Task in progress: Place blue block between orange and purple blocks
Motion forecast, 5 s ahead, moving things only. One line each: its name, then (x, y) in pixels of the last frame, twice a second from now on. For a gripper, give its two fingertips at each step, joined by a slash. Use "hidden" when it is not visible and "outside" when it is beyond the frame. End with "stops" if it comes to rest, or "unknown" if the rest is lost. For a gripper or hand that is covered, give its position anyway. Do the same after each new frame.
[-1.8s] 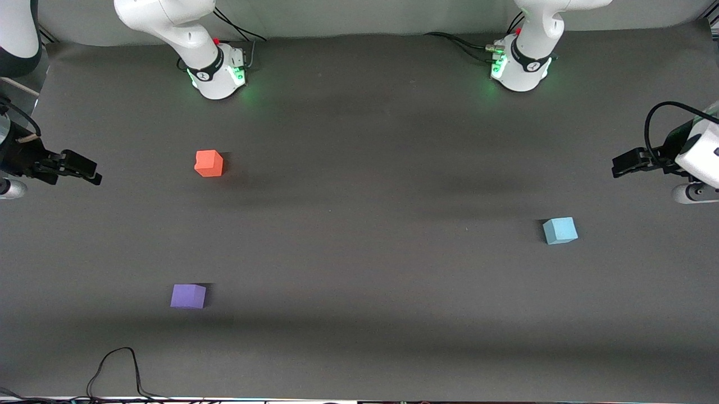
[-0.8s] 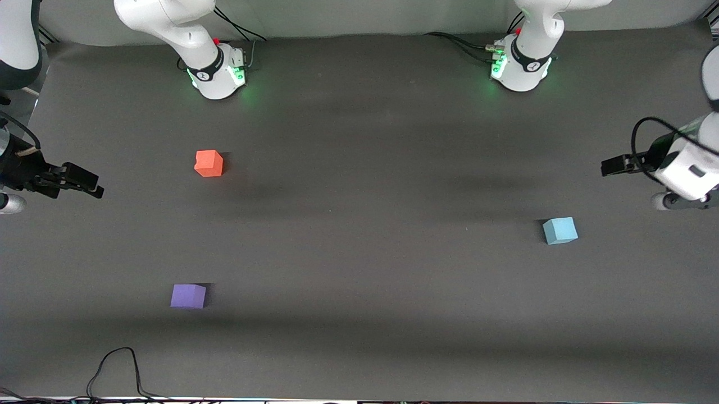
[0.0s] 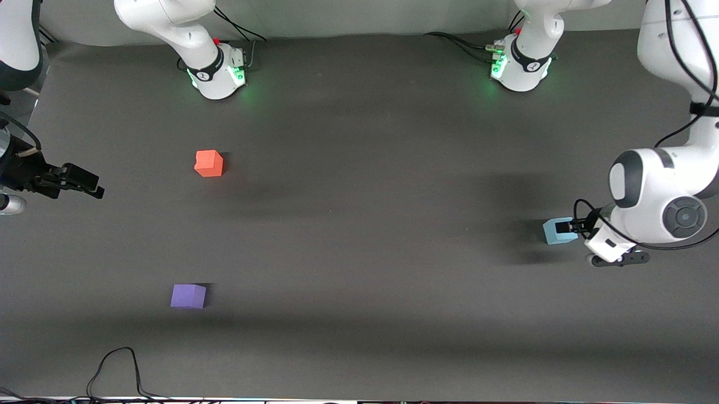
light blue block: (561, 230) (561, 230) (559, 230) (579, 206) (605, 175) (613, 150) (489, 165) hidden hidden (348, 210) (347, 211)
robot's left gripper: (561, 227)/(593, 224) (550, 230)/(581, 227) (546, 230)/(576, 227) (553, 231)/(570, 230) (599, 191)/(621, 190) (608, 146)/(632, 144) (480, 157)/(503, 152) (368, 177)/(388, 172) (338, 196)/(355, 192) (337, 208)/(353, 205) (335, 211)/(364, 204)
robot's right gripper: (60, 195)/(101, 195) (63, 196)/(103, 196) (65, 197)/(105, 198) (68, 202)/(109, 202) (70, 203)/(110, 204) (70, 204)/(110, 204) (69, 207)/(109, 208) (66, 211)/(106, 212) (64, 211)/(104, 213) (65, 211)/(105, 213) (74, 213)/(113, 214)

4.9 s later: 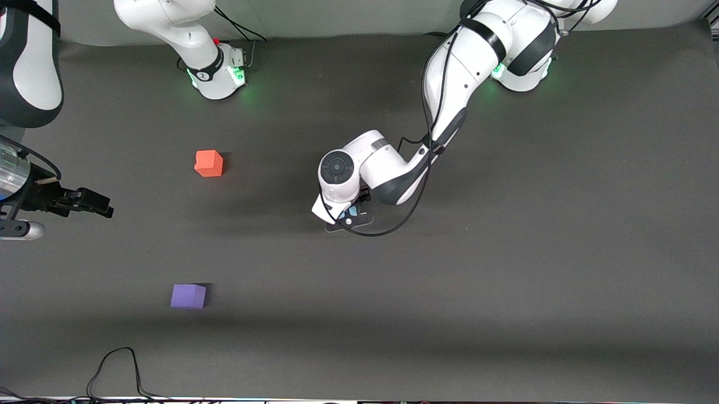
light blue block: (347, 211) (347, 211) (347, 211) (347, 211) (347, 211) (347, 211) (347, 211) hidden hidden hidden (177, 241)
robot's left gripper: (333, 208)/(358, 202) (383, 221)/(418, 212) (507, 216)/(550, 208) (601, 182)/(647, 174) (623, 174)/(670, 167) (617, 171)/(664, 164) (616, 169)/(663, 162) stops
robot's right gripper: (70, 213)/(110, 214) (101, 216)/(139, 215) (208, 224)/(245, 212) (299, 224)/(330, 209) (333, 226)/(360, 210) (333, 226)/(359, 212) (334, 220)/(355, 209) (319, 218)/(335, 213) (248, 244)/(268, 246) (169, 249)/(187, 253) (178, 241)/(193, 244)

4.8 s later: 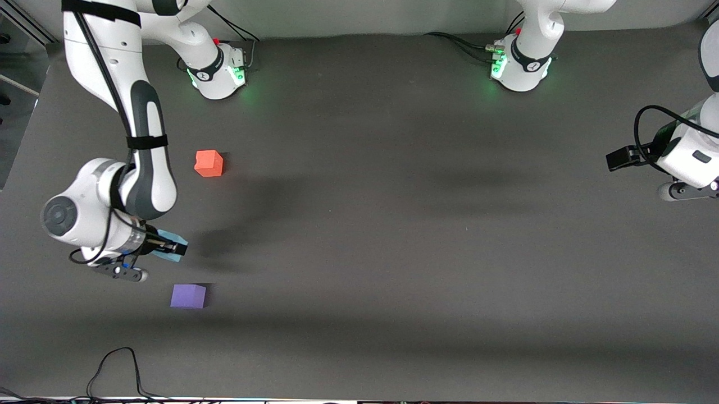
light blue block: (169, 246) (188, 236) (199, 231) stops
robot's right gripper: (165, 246)/(181, 250) (194, 236)/(209, 238) (193, 231)/(208, 233) (189, 231)/(215, 232) (168, 235)/(196, 235) (96, 210)/(131, 205) (60, 198)/(99, 198) (53, 179)/(89, 186) (67, 169)/(102, 176) (91, 160)/(126, 165) (86, 149)/(122, 154)

